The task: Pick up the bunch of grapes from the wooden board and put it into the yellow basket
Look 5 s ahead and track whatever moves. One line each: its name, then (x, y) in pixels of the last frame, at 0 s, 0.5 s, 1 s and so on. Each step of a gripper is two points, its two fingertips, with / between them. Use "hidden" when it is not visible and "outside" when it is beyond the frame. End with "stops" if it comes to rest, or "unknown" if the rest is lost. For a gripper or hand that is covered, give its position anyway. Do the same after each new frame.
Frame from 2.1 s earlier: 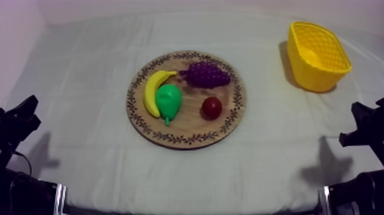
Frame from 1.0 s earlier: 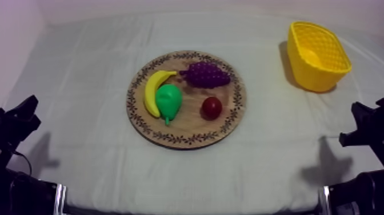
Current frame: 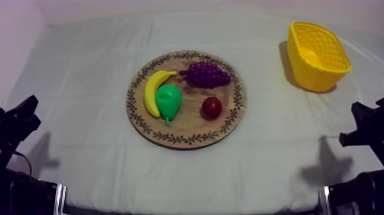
robot's right gripper: (358, 111)/(358, 111) (355, 113)/(355, 113) (358, 94)/(358, 94) (357, 53)/(357, 53) (333, 17)/(333, 17) (294, 17)/(294, 17) (257, 7)/(257, 7) (233, 11)/(233, 11) (221, 28)/(222, 24) (213, 43)/(221, 16) (209, 61)/(216, 30)

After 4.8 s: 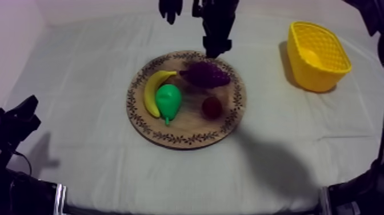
purple bunch of grapes: (206, 75) (206, 75) (206, 75) (205, 75) (209, 49) (239, 4) (288, 2) (326, 2) (328, 25) (327, 44) (322, 56)
robot's right gripper: (211, 54)/(219, 23) (208, 71)/(215, 42) (209, 85)/(215, 59) (208, 87)/(212, 68) (210, 63)/(216, 44) (234, 14)/outside outside outside (320, 25)/(340, 23) (317, 46)/(337, 44) (312, 46)/(336, 42)

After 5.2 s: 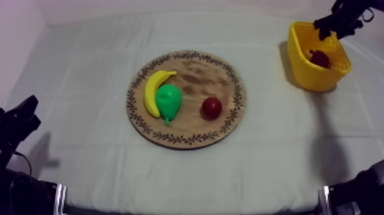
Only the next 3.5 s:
robot's right gripper: (321, 39)/(341, 37) (336, 30)/(352, 29) (345, 43)/(362, 41) (350, 72)/(363, 70) (352, 103)/(357, 102) (353, 111)/(353, 111) stops

